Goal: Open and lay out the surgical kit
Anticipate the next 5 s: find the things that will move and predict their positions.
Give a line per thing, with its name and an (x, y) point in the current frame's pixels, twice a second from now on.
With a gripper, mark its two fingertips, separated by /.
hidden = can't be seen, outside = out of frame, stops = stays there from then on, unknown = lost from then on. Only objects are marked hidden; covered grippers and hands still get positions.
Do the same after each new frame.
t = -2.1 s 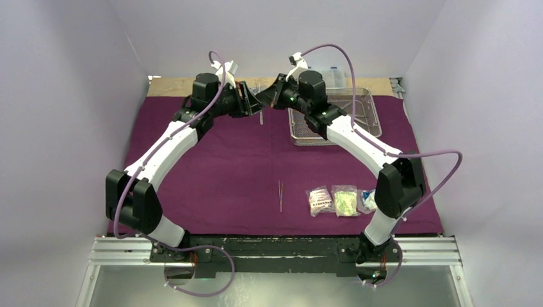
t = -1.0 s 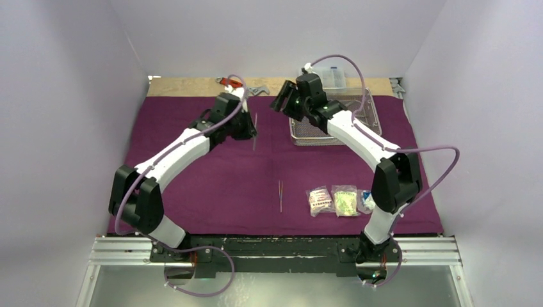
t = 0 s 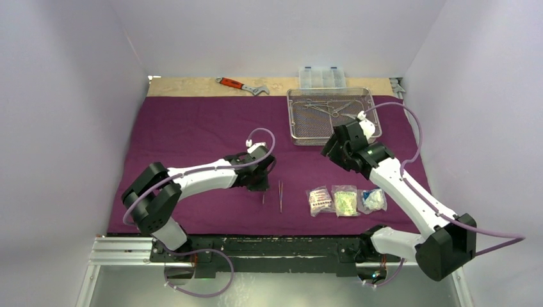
robot's left gripper: (266, 189)/(266, 189) (266, 193)/(268, 192) (257, 191)/(267, 190) (251, 148)/(264, 145) (249, 132)/(261, 129) (248, 129)/(260, 127) (244, 126)/(256, 124) (240, 122)/(252, 120) stops
robot's right gripper: (323, 152)/(336, 160) (321, 156)/(334, 165) (320, 156)/(334, 165) (332, 126)/(348, 137) (348, 124)/(356, 128) (344, 131)/(351, 135) (342, 128)/(346, 130) (348, 109)/(358, 115) (350, 111)/(361, 112) (352, 113)/(359, 112) (354, 116)/(357, 115)

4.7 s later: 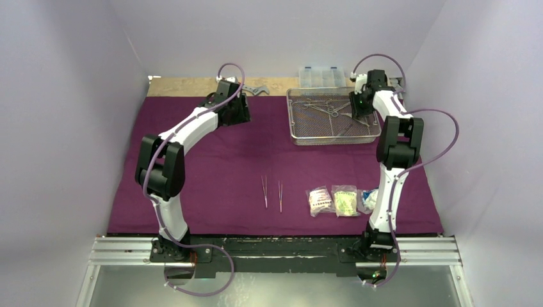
steel tweezers: (356, 118) (356, 118) (356, 118) (356, 118) (359, 118) (359, 118) (362, 119) (363, 119) (345, 109) (308, 96) (268, 103)
robot's left gripper: (238, 121)/(249, 118) (238, 121)/(250, 118) (238, 121)/(250, 118) (239, 121)/(250, 118) (239, 121)/(250, 118) (239, 121)/(250, 118) (239, 121)/(250, 118) (239, 121)/(251, 118) (240, 120)/(251, 117) (251, 101)/(264, 98) (230, 76)/(243, 73)
robot's right gripper: (353, 115)/(358, 114) (355, 115)/(356, 115) (352, 102)/(352, 102) (349, 113)/(360, 111) (352, 119)/(356, 118) (351, 115)/(360, 113) (355, 115)/(363, 114) (359, 113)/(359, 113) (355, 93)/(355, 93) (306, 89)/(306, 89) (257, 96)/(257, 96)

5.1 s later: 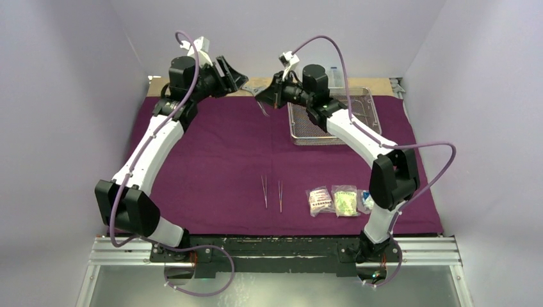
steel tweezers: (260, 104) (253, 109) (249, 108) (242, 87) (249, 89) (256, 91) (256, 92) (253, 92) (252, 111) (252, 146) (251, 181)
robot's left gripper: (234, 81)/(245, 78) (248, 90)/(248, 90) (247, 88)/(247, 88) (245, 76)/(245, 76) (257, 83)/(257, 83) (260, 91)/(260, 91) (260, 91)/(260, 91) (261, 94)/(261, 94) (254, 85)/(258, 117) (223, 91)/(244, 102) (189, 118)/(215, 119)
robot's right gripper: (256, 97)/(256, 97) (249, 102)/(249, 102) (246, 99)/(258, 96) (274, 77)/(279, 85) (257, 80)/(259, 94) (255, 80)/(256, 95) (252, 85)/(253, 95) (251, 91)/(251, 91) (253, 91)/(253, 91) (252, 133)/(252, 133) (249, 182)/(249, 182)

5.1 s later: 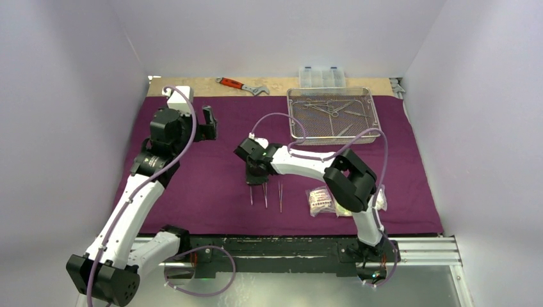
robot's left gripper: (188, 121)/(215, 121) (185, 125)/(212, 124) (175, 123)/(203, 120) (175, 113)/(202, 108) (198, 107)/(222, 105) (206, 105)/(229, 103) (207, 102)/(230, 100) (211, 104)/(233, 102) stops
robot's right gripper: (250, 185)/(251, 185) (248, 189)/(256, 189) (241, 165)/(254, 166) (314, 99)/(328, 106) (343, 101)/(352, 107) (340, 101)/(349, 106) (327, 99)/(336, 100) (314, 98)/(323, 95) (312, 104)/(322, 101) (316, 111)/(324, 108) (315, 114)/(323, 110)

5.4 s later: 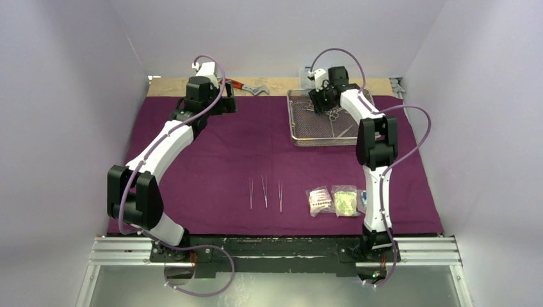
steel surgical scissors: (322, 109) (323, 110) (323, 110) (308, 110) (288, 111) (263, 118) (237, 161) (223, 193) stops
robot's left gripper: (213, 102)/(235, 101) (213, 102)/(235, 100) (214, 103)/(235, 101) (214, 102)/(236, 100) (213, 100)/(235, 98) (185, 106)/(208, 99) (158, 122)/(183, 111) (160, 129)/(185, 118) (159, 129)/(184, 118) (155, 123)/(181, 111) (180, 111)/(204, 103)
robot's right gripper: (315, 110)/(323, 106) (316, 111)/(320, 108) (317, 109)/(317, 108) (319, 93)/(319, 93) (316, 87)/(316, 87) (263, 104)/(264, 104) (230, 170)/(230, 170) (225, 184)/(225, 184) (216, 183)/(229, 185) (234, 124)/(249, 126) (311, 90)/(323, 94)

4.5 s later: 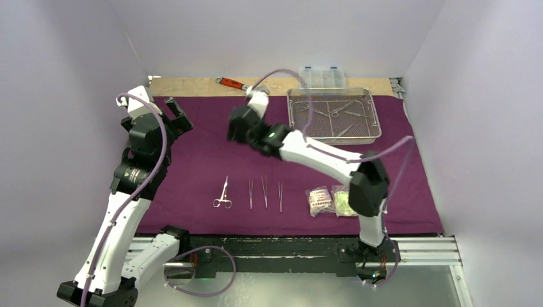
steel surgical scissors: (339, 109) hidden (339, 109) (339, 109) (339, 109) (341, 109) (339, 110) (317, 110) (260, 126) (218, 166) (199, 189)
robot's left gripper: (155, 124)/(180, 112) (178, 112)/(203, 103) (197, 99)/(219, 92) (201, 92)/(223, 86) (201, 92)/(223, 86) (200, 91)/(222, 86) (206, 92)/(228, 87) (215, 100)/(236, 96) (173, 112)/(195, 101) (137, 140)/(158, 122) (129, 151)/(151, 132)
robot's right gripper: (230, 130)/(245, 132) (309, 89)/(321, 92) (341, 110)/(348, 114) (340, 102)/(346, 105) (342, 102)/(346, 104) (345, 104)/(345, 104) (344, 102)/(344, 102) (326, 98)/(326, 98) (259, 116)/(259, 116) (217, 162)/(217, 162) (197, 180)/(197, 180)

